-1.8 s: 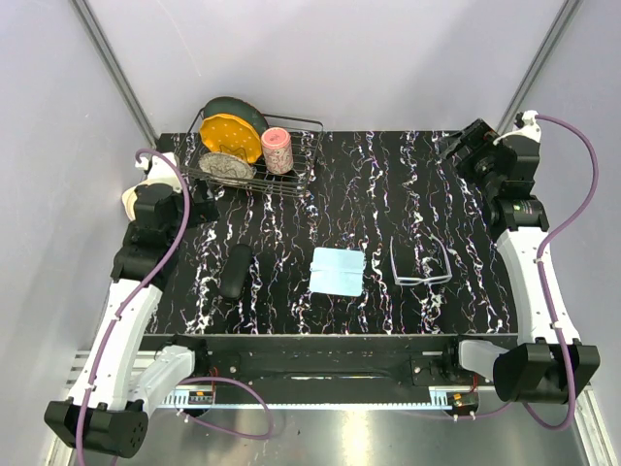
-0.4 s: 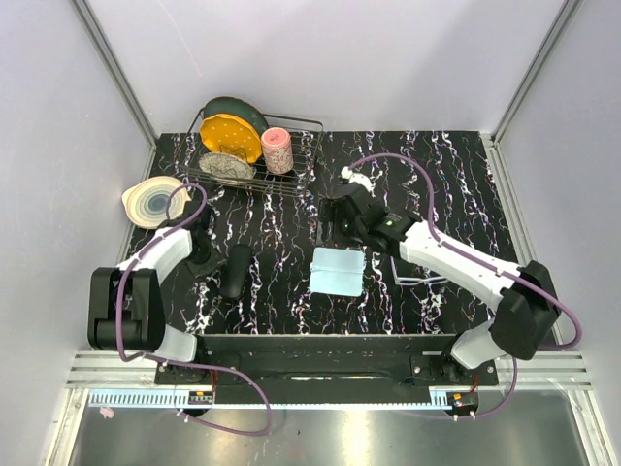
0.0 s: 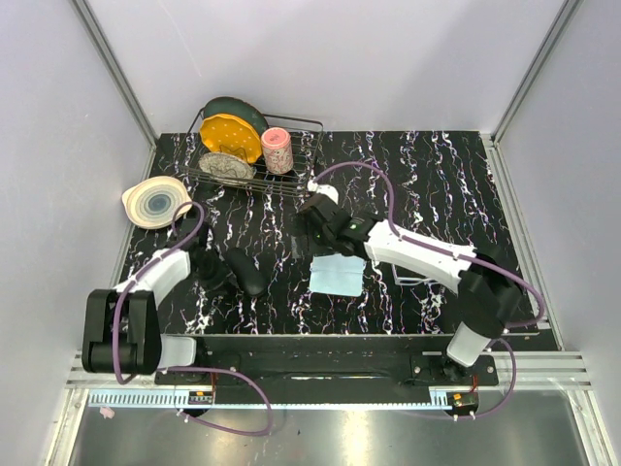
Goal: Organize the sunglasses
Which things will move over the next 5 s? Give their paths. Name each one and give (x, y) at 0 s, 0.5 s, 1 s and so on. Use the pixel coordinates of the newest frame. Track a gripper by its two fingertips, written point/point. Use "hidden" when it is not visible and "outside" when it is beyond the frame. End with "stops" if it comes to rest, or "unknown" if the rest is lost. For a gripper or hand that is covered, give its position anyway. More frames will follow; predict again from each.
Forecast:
black glasses case with tan lining: (245, 271) (244, 270) (245, 271) (248, 269) (250, 267) (251, 266) (251, 266) (251, 266) (248, 261) (251, 252) (243, 188)
robot's left gripper: (227, 291)/(236, 284) (213, 283)/(224, 275) (215, 280)/(218, 277) (225, 276)/(230, 272) (226, 253)/(235, 246) (201, 255)/(219, 242) (186, 266)/(214, 245) (178, 270)/(204, 247) (179, 281)/(203, 257) (200, 259)/(222, 237) (220, 199)/(233, 189)
robot's right gripper: (295, 250)/(325, 247) (264, 268)/(290, 255) (263, 258)/(283, 247) (271, 263)/(288, 254) (275, 265)/(293, 254) (257, 261)/(274, 239) (257, 284)/(270, 261) (261, 282)/(273, 261) (261, 273)/(268, 261) (261, 279)/(272, 266) (257, 193)/(272, 191)

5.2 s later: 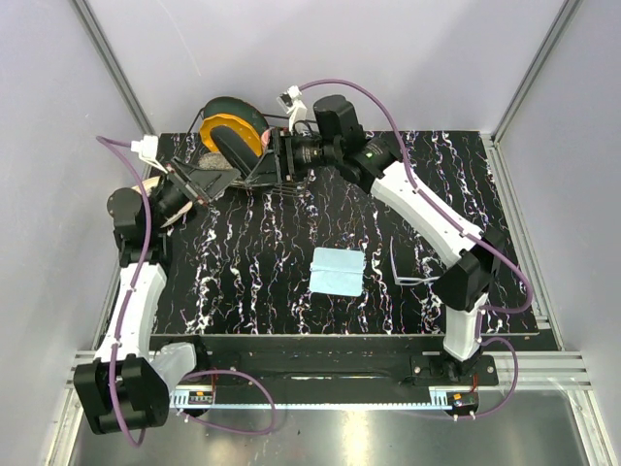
black glasses case with tan lining: (238, 153) (237, 149) (235, 147) (236, 155) (240, 163) (246, 175) (249, 178) (248, 181) (251, 191) (253, 204) (259, 198)
robot's left gripper: (231, 171)/(237, 169) (234, 149)/(226, 154) (241, 146)/(232, 157) (242, 147)/(239, 153) (245, 155)/(242, 162) (250, 165)/(247, 173) (253, 168)/(252, 175) (254, 172)/(249, 179) (256, 184)/(249, 192) (253, 201)/(250, 221) (257, 217)/(257, 224)
robot's right gripper: (248, 183)/(259, 182) (245, 174)/(251, 174) (247, 181)/(251, 180) (249, 188)/(253, 186) (254, 189)/(260, 184) (257, 189)/(264, 176) (251, 194)/(257, 186) (253, 198)/(258, 191) (262, 204)/(262, 199) (271, 202)/(266, 200) (278, 185)/(272, 183)

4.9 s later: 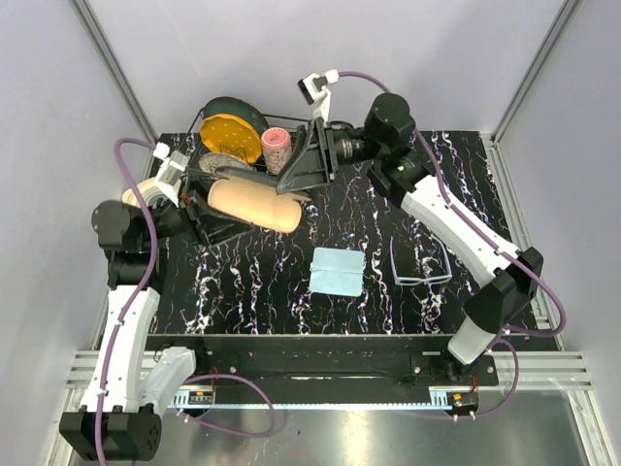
black glasses case with tan lining: (257, 199) (266, 196) (278, 208) (283, 217) (283, 225) (282, 233) (284, 239) (290, 238) stops
robot's left gripper: (255, 214)/(255, 223) (254, 210)/(260, 232) (218, 199)/(238, 201) (229, 229)/(242, 222) (245, 243)/(259, 233) (249, 236)/(261, 228) (249, 245)/(261, 237) (253, 242)/(265, 234) (258, 240)/(267, 235) stops
robot's right gripper: (276, 189)/(271, 188) (278, 183)/(278, 182) (286, 187)/(292, 187) (284, 215)/(292, 216) (281, 216)/(288, 217) (280, 214)/(285, 214) (285, 229)/(291, 232) (287, 231)/(300, 232) (296, 222)/(312, 221) (295, 239)/(309, 230) (304, 230)/(310, 225)

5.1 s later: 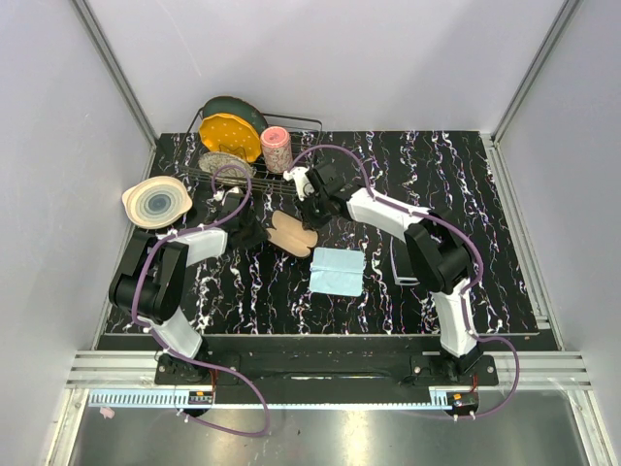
black glasses case with tan lining: (292, 234) (292, 223) (286, 205) (285, 206) (290, 210) (291, 210) (289, 207) (287, 203) stops
robot's left gripper: (263, 240)/(270, 236) (262, 240)/(276, 233) (273, 222)/(282, 216) (279, 223)/(283, 219) (287, 226)/(288, 224) (289, 228)/(290, 227) (288, 226)/(289, 224) (286, 217)/(287, 214) (287, 220)/(289, 202) (276, 232)/(284, 211) (287, 245)/(304, 238)
robot's right gripper: (306, 227)/(307, 226) (306, 216)/(307, 215) (299, 193)/(300, 192) (295, 193)/(296, 192) (291, 196)/(293, 192) (289, 202)/(302, 185) (296, 181)/(316, 167) (320, 204)/(344, 195) (330, 216)/(359, 208) (349, 221)/(376, 220) (353, 252)/(368, 253)

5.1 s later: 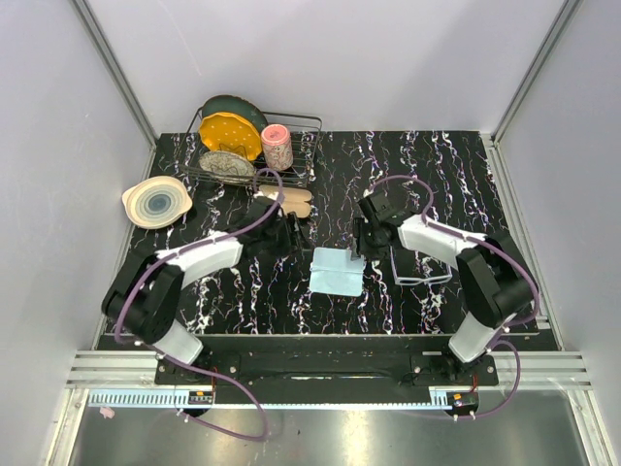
robot's left gripper: (293, 252)/(309, 247) (305, 252)/(318, 251) (312, 250)/(322, 249) (317, 249)/(324, 249) (318, 247)/(325, 247) (314, 245)/(320, 244) (315, 246)/(322, 246) (316, 246)/(321, 246) (321, 248)/(323, 248) (322, 250)/(322, 250) (319, 256)/(319, 256)
robot's right gripper: (353, 257)/(368, 258) (355, 253)/(364, 254) (357, 250)/(362, 251) (359, 251)/(361, 251) (359, 251)/(361, 251) (360, 251)/(360, 251) (360, 251)/(360, 251) (359, 250)/(359, 250) (359, 250)/(359, 250) (359, 250)/(359, 250) (362, 257)/(362, 257)

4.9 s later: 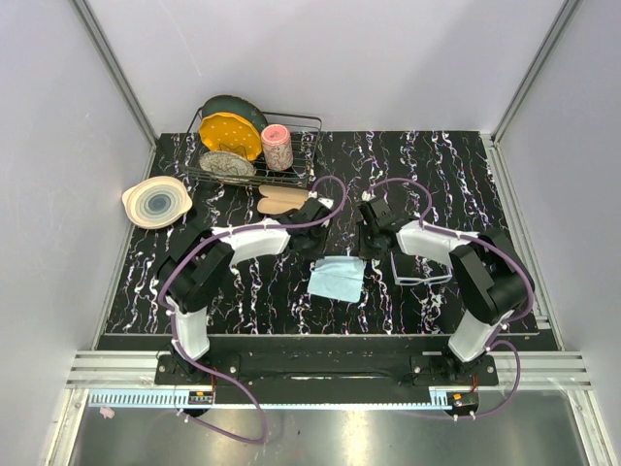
robot's left gripper: (319, 256)/(319, 256) (321, 255)/(321, 255) (323, 258)/(323, 258) (326, 260)/(326, 260) (326, 264)/(326, 264) (322, 270)/(322, 270) (314, 272)/(320, 277) (306, 266)/(320, 273) (305, 280)/(320, 280) stops
robot's right gripper: (362, 256)/(362, 256) (360, 255)/(360, 255) (360, 261)/(360, 261) (358, 268)/(358, 268) (358, 275)/(358, 275) (356, 278)/(356, 278) (353, 284)/(357, 284) (355, 282)/(362, 283) (359, 286)/(367, 289) (358, 287)/(364, 289) (357, 287)/(360, 288)

